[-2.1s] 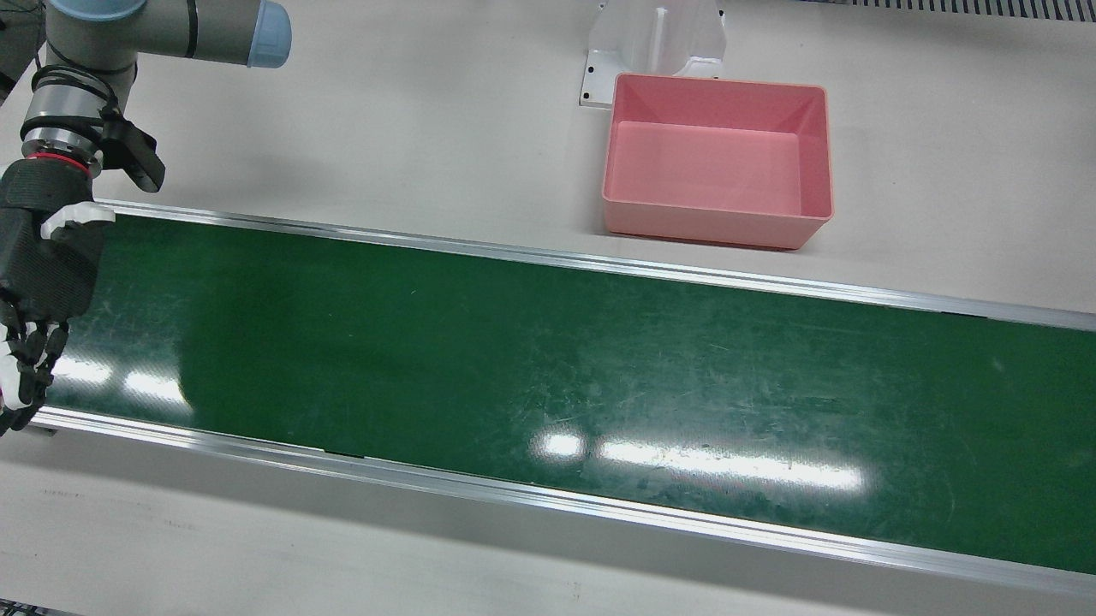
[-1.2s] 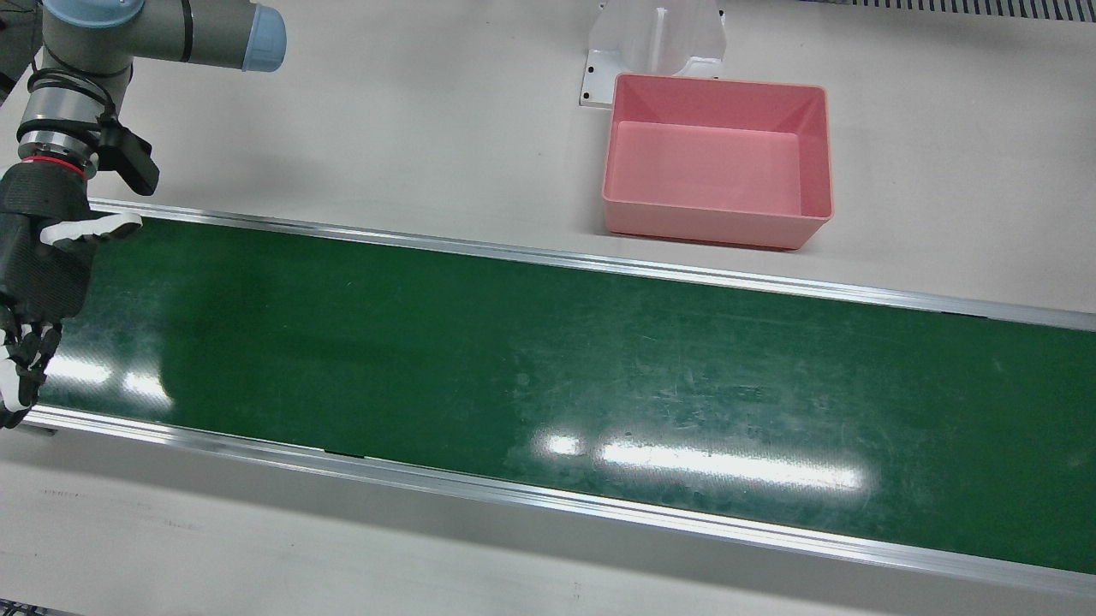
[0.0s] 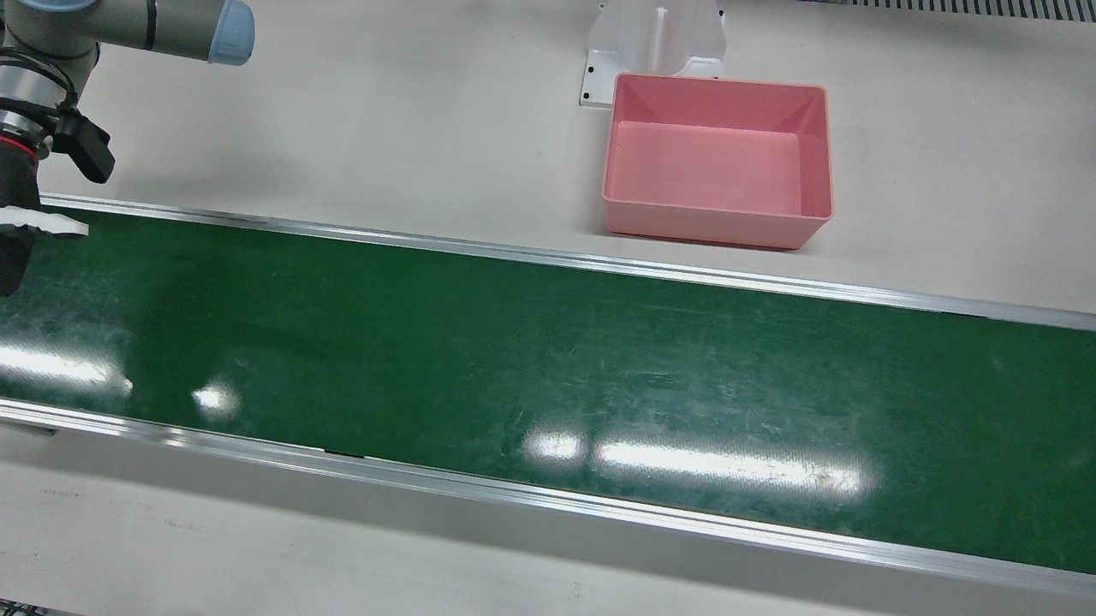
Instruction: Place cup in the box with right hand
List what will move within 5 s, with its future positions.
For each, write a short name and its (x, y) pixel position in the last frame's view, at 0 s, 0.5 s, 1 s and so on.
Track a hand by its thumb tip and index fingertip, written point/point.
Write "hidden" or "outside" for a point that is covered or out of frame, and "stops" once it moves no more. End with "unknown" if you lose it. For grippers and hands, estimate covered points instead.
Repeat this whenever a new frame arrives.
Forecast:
light blue plastic cup: hidden hidden hidden hidden (1091, 429) (1069, 422) (1047, 415) (992, 406) (956, 401) (915, 395) (864, 387)

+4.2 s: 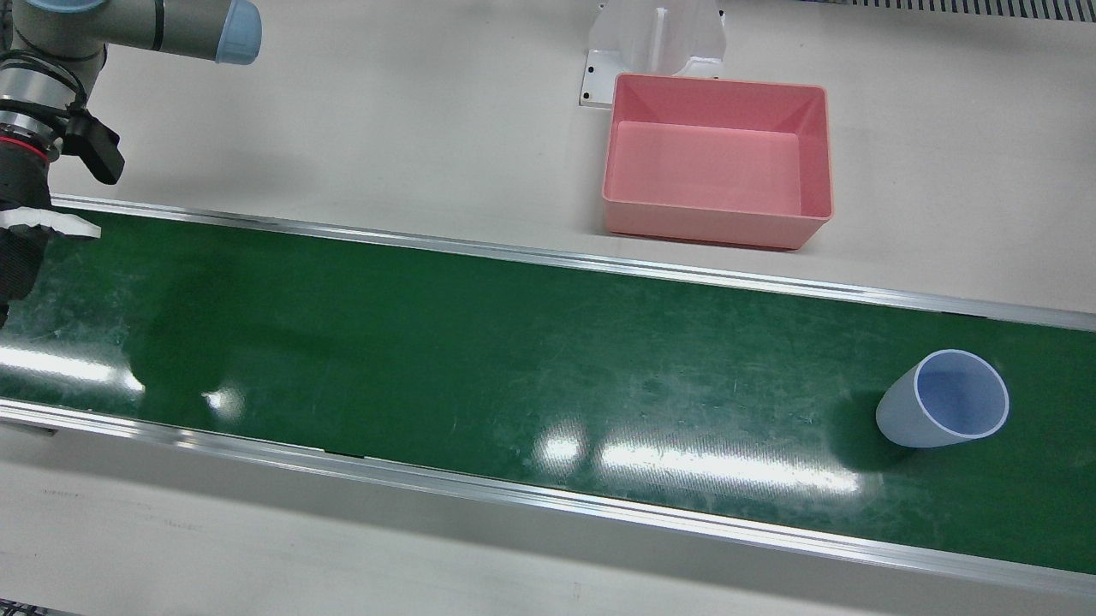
light blue plastic cup: (944, 399) (892, 391) (841, 384) (794, 377) (760, 373) (727, 368) (688, 362) (644, 356) (588, 349) (541, 343) (502, 338)
white and black five-fingered robot hand: (99, 233)/(0, 382) (101, 233)/(0, 383) (103, 233)/(0, 385) (108, 232)/(2, 387) (124, 230)/(14, 390) (141, 228)/(26, 393) (162, 233)/(51, 397) (186, 243)/(84, 402) (208, 238)/(115, 401) (224, 237)/(132, 402) (235, 240)/(137, 405)

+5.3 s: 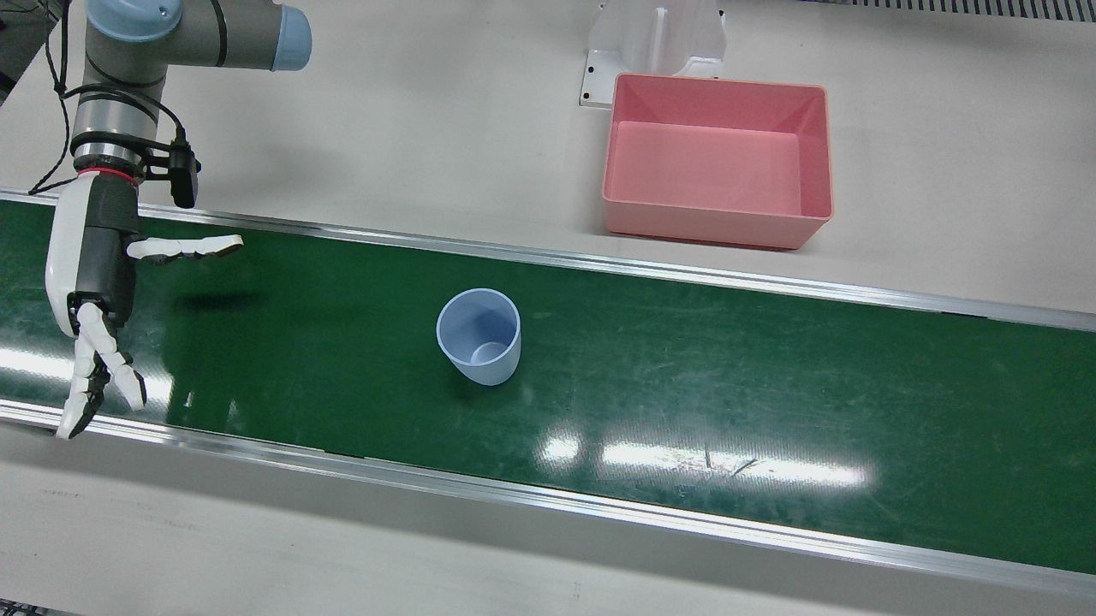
light blue plastic cup: (479, 335) (441, 330) (402, 325) (363, 320) (331, 317) (299, 313) (273, 309) (251, 304) (314, 242) (409, 158) (504, 75)
white and black five-fingered robot hand: (241, 241)/(140, 407) (259, 242)/(166, 406) (277, 244)/(192, 405) (295, 245)/(218, 404) (306, 246)/(232, 403) (316, 248)/(246, 402) (316, 261)/(261, 393) (309, 283)/(275, 377) (359, 221)/(357, 310) (432, 126)/(464, 224) (504, 32)/(572, 137)

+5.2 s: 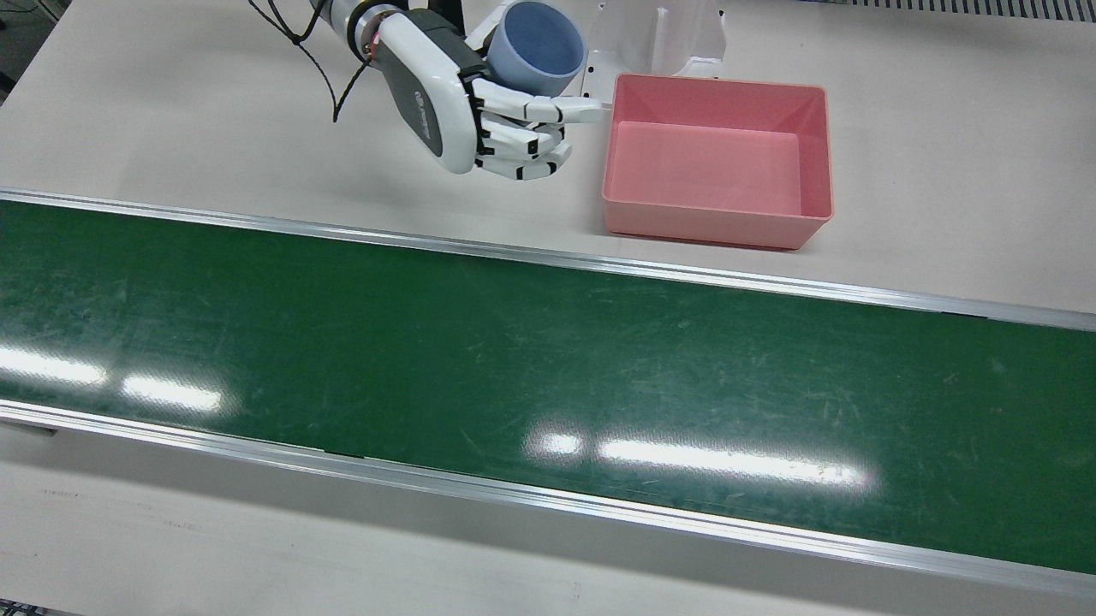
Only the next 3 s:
light blue plastic cup: (534, 48) (603, 34) (656, 45) (680, 97) (699, 137) stops
white and black five-fingered robot hand: (528, 2)/(606, 110) (595, 1)/(670, 93) (640, 0)/(711, 83) (642, 0)/(713, 84) (585, 22)/(639, 110) (347, 113)/(334, 208) (109, 203)/(30, 307)

